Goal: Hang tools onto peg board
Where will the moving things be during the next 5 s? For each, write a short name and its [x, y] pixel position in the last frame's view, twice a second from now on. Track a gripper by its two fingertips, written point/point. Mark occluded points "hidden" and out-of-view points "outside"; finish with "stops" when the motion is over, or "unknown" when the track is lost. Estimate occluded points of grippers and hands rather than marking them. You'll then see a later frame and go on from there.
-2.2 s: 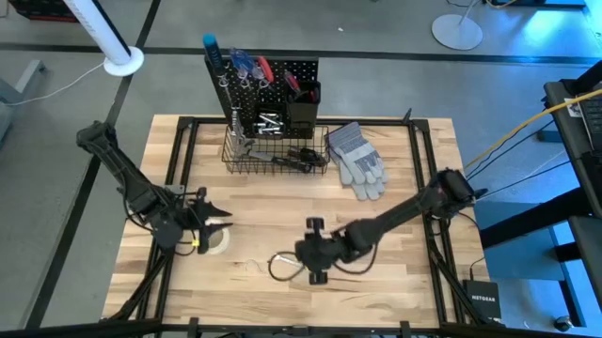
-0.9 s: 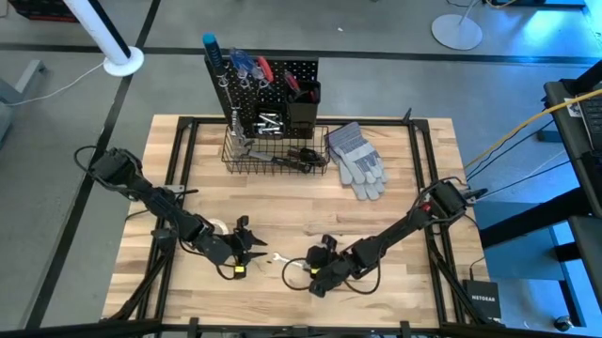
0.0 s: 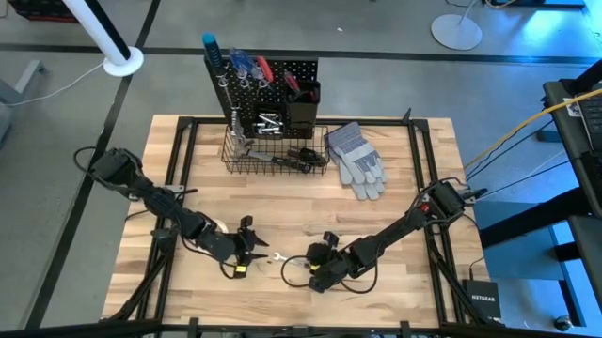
small silver wrench: [291, 261] [291, 261] [291, 261] [276, 249] [249, 205] [223, 159] [221, 155] [230, 166] [241, 161] [240, 151] [240, 147]
robot's left gripper: [269, 247]/[268, 255] [288, 254]/[285, 267] [286, 256]/[285, 260] [277, 247]/[277, 249] [245, 191]/[245, 193] [223, 158]/[225, 159] [218, 155]/[219, 156] [229, 171]/[231, 172] [242, 167]/[243, 169] [235, 154]/[236, 156] [235, 150]/[236, 152]
robot's right gripper: [308, 265]/[311, 257] [309, 265]/[311, 257] [309, 265]/[311, 257] [311, 266]/[314, 258] [319, 260]/[323, 251] [318, 259]/[322, 250] stops

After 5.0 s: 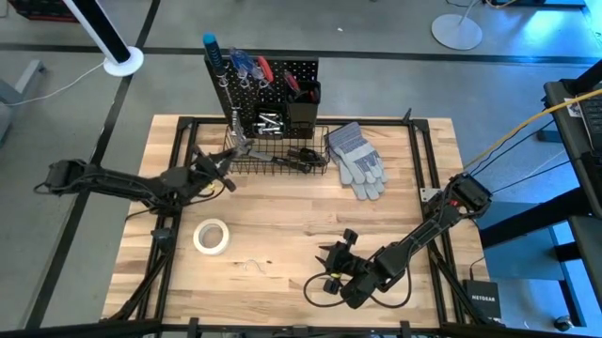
small silver wrench: [240, 147] [233, 146] [229, 148] [229, 148] [229, 149] [230, 150] [230, 150] [230, 150] [230, 146] [230, 142] [230, 138]
robot's left gripper: [235, 150]/[236, 152] [229, 150]/[231, 151] [226, 152]/[227, 153] [224, 152]/[225, 153] [226, 152]/[227, 153] [228, 155]/[236, 162] [232, 161]/[239, 169] [228, 152]/[236, 159] [223, 139]/[232, 146] [225, 136]/[233, 143] [224, 132]/[233, 139]

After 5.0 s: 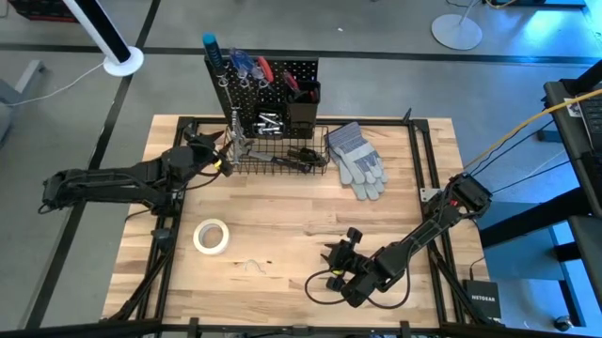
small silver wrench: [230, 138] [230, 133] [233, 148] [242, 230] [244, 247] [244, 248] hidden hidden hidden hidden hidden
robot's left gripper: [224, 132]/[233, 139] [223, 126]/[232, 133] [221, 122]/[230, 129] [235, 140]/[242, 149] [242, 182]/[244, 194] [246, 209]/[247, 221] [247, 229]/[243, 239] [250, 242]/[246, 249] [248, 248]/[244, 255] [248, 250]/[246, 253] [251, 248]/[250, 250]
robot's right gripper: [322, 253]/[326, 245] [322, 253]/[326, 245] [322, 253]/[326, 245] [322, 255]/[326, 246] [312, 251]/[315, 242] [294, 251]/[295, 241] [303, 266]/[303, 256] stops

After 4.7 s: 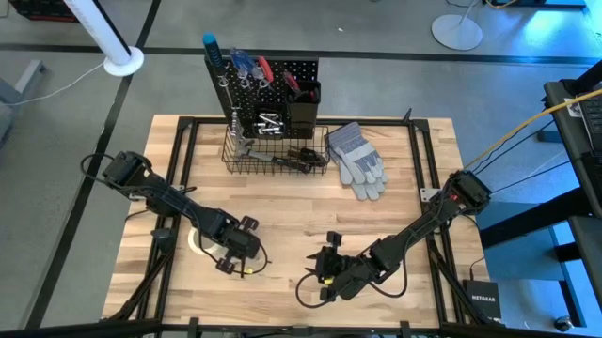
robot's left gripper: [248, 250]/[248, 251] [252, 242]/[252, 243] [248, 210]/[248, 212] [235, 185]/[236, 186] [258, 203]/[259, 212] [265, 196]/[267, 204] [263, 203]/[264, 209] [263, 210]/[263, 210] [267, 225]/[267, 225] [270, 232]/[270, 232] [271, 231]/[271, 232]
robot's right gripper: [306, 267]/[307, 258] [307, 267]/[308, 257] [308, 266]/[310, 257] [308, 266]/[309, 257] [308, 266]/[309, 257] [308, 266]/[309, 257] [308, 266]/[309, 257] [308, 266]/[309, 257] [308, 266]/[309, 257] [305, 260]/[307, 250] [285, 236]/[287, 228]

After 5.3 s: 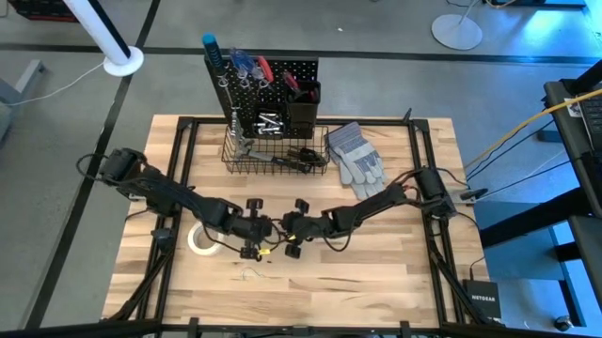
small silver wrench: hidden [262, 232] [262, 232] [261, 224] [259, 216] [257, 207] [237, 167] [240, 167] [245, 176] stops
robot's left gripper: [268, 231]/[268, 231] [257, 232]/[257, 232] [259, 228]/[259, 232] [257, 224]/[257, 233] [256, 228]/[256, 229] [248, 208]/[248, 210] [229, 160]/[231, 162] [238, 168]/[239, 170] [242, 181]/[244, 183] stops
robot's right gripper: [278, 232]/[280, 224] [279, 232]/[281, 224] [282, 232]/[284, 224] [282, 232]/[284, 225] [282, 233]/[284, 225] [302, 234]/[304, 225] [309, 232]/[312, 223] [300, 222]/[304, 213] [258, 195]/[263, 187] [237, 184]/[242, 176] [239, 179]/[239, 177]

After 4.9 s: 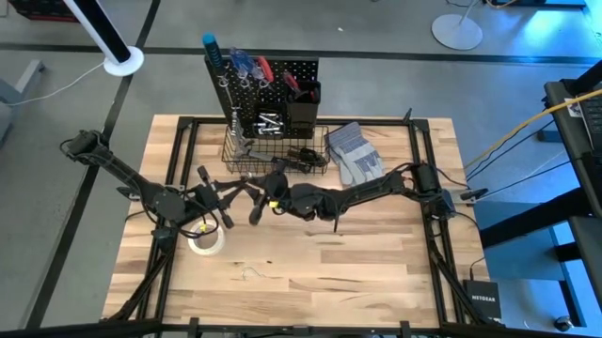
small silver wrench: [245, 177] [246, 177] [249, 200] [248, 200] [251, 199] [250, 199] [248, 200] [246, 200] [245, 194] [252, 166] [249, 150]
robot's left gripper: [244, 182]/[245, 184] [238, 181]/[242, 189] [245, 193]/[247, 203] [252, 195]/[254, 205] [252, 200]/[252, 201] [243, 198]/[244, 199] [233, 196]/[233, 197] [234, 195]/[234, 195] [233, 186]/[234, 191] [225, 185]/[229, 194] [231, 213]/[233, 222]
robot's right gripper: [238, 180]/[241, 175] [243, 177]/[243, 177] [251, 201]/[251, 200] [251, 205]/[251, 204] [252, 206]/[252, 203] [272, 216]/[272, 202] [262, 213]/[263, 199] [252, 213]/[253, 202] [255, 202]/[255, 201] [258, 176]/[259, 175] [257, 157]/[257, 156]

